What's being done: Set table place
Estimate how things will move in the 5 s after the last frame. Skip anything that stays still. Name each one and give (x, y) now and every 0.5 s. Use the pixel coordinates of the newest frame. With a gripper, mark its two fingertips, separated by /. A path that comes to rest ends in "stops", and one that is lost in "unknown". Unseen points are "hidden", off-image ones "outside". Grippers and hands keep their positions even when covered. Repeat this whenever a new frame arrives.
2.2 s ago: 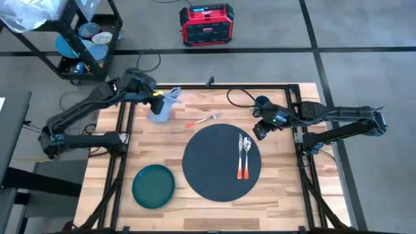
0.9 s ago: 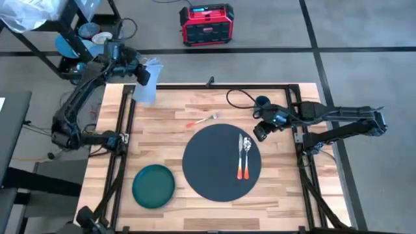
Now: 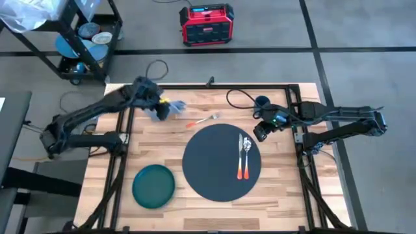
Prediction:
grey-blue cloth napkin: (164, 110) (184, 133) (174, 133) (168, 124) (162, 117) stops
left gripper: (170, 102)/(169, 104) (176, 114)/(176, 116) (170, 112)/(170, 114) (163, 104)/(162, 106) (158, 97)/(157, 100) (170, 96)/(167, 104) (196, 107)/(191, 116) (204, 111)/(203, 122) (207, 113)/(209, 122) (208, 114)/(209, 118) (209, 114)/(209, 117)

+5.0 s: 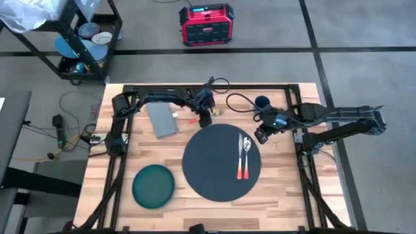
fork with orange handle: (206, 116) (206, 116) (207, 104) (194, 106) (180, 107) (166, 109) (164, 114) (163, 118) stops
left gripper: (209, 114)/(209, 117) (209, 114)/(209, 116) (210, 101)/(211, 103) (196, 102)/(195, 104) (181, 104)/(180, 105) (167, 105)/(164, 106) (165, 110)/(162, 110) (164, 113)/(160, 114) (164, 114)/(158, 115) (164, 114)/(156, 116) (160, 142)/(152, 146)

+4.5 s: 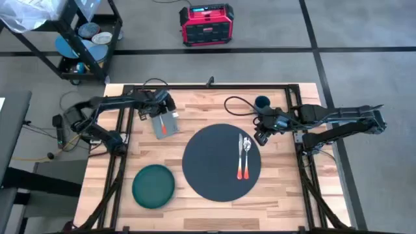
dark green plate: (153, 187) (153, 187) (155, 187) (160, 187) (174, 180) (199, 161) (216, 157) (218, 159) (219, 158) stops
left gripper: (164, 114)/(156, 116) (160, 142)/(152, 146) (157, 165)/(151, 171) (159, 169)/(156, 172) (169, 164)/(167, 167) (192, 147)/(190, 150) (209, 144)/(207, 146) (211, 144)/(209, 147) (212, 143)/(210, 146) stops

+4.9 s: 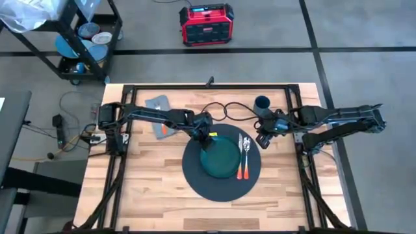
grey-blue cloth napkin: (162, 117) (162, 117) (162, 117) (162, 117) (162, 117) (162, 117) (162, 117) (164, 123) (170, 136) (175, 148) (179, 157)
fork with orange handle: (161, 120) (161, 120) (161, 120) (161, 120) (161, 120) (161, 120) (161, 120) (162, 125) (166, 139) (170, 152) (172, 160)
left gripper: (214, 142)/(211, 146) (207, 138)/(201, 144) (200, 135)/(191, 141) (184, 126)/(176, 134) (178, 126)/(171, 134) (177, 131)/(174, 135) (176, 130)/(174, 132) (177, 131)/(175, 134) (178, 145)/(176, 148) (180, 160)/(178, 162) (183, 169)/(181, 172)
right gripper: (256, 127)/(258, 132) (256, 124)/(258, 129) (256, 121)/(258, 125) (256, 119)/(258, 123) (254, 121)/(256, 125) stops

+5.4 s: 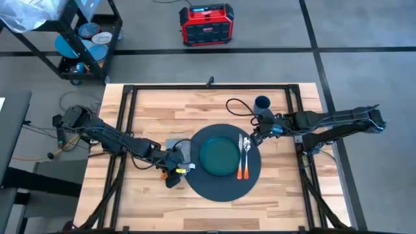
fork with orange handle: (171, 162) (171, 162) (171, 162) (171, 162) (171, 162) (171, 160) (172, 161) (175, 165) (178, 163) stops
left gripper: (181, 172)/(179, 175) (181, 171)/(176, 177) (181, 160)/(173, 168) (180, 155)/(171, 162) (178, 157)/(171, 161) (176, 157)/(174, 159) (176, 156)/(173, 158) (177, 158)/(174, 159) (180, 157)/(177, 158) (184, 155)/(179, 159) (203, 149)/(198, 154)
right gripper: (253, 123)/(255, 127) (253, 123)/(255, 128) (253, 124)/(255, 128) (253, 124)/(255, 128) (253, 124)/(255, 128) (253, 124)/(255, 128) (253, 124)/(255, 128) (253, 124)/(255, 129) (253, 125)/(255, 130) (253, 124)/(254, 129) (254, 112)/(256, 120)

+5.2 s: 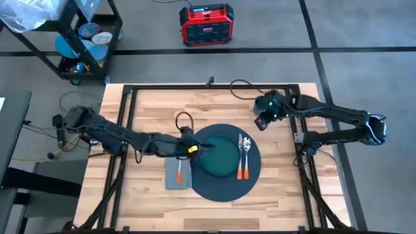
dark blue cup: (261, 106) hidden hidden hidden hidden hidden (263, 129) stops
left gripper: (214, 145)/(211, 151) (216, 141)/(213, 147) (217, 139)/(214, 145) (217, 142)/(214, 147) (215, 145)/(212, 151) (212, 151)/(208, 157) (209, 157)/(205, 163) (200, 159)/(196, 165) (188, 158)/(184, 164) (186, 157)/(183, 161) (166, 170)/(163, 174)
right gripper: (255, 105)/(258, 114) (253, 101)/(257, 111) (253, 101)/(257, 110) (251, 113)/(257, 119) (250, 125)/(256, 131) (254, 125)/(257, 135) (259, 124)/(258, 138) (262, 133)/(259, 145) (264, 148)/(261, 155) (261, 164)/(261, 171) (270, 178)/(272, 185)

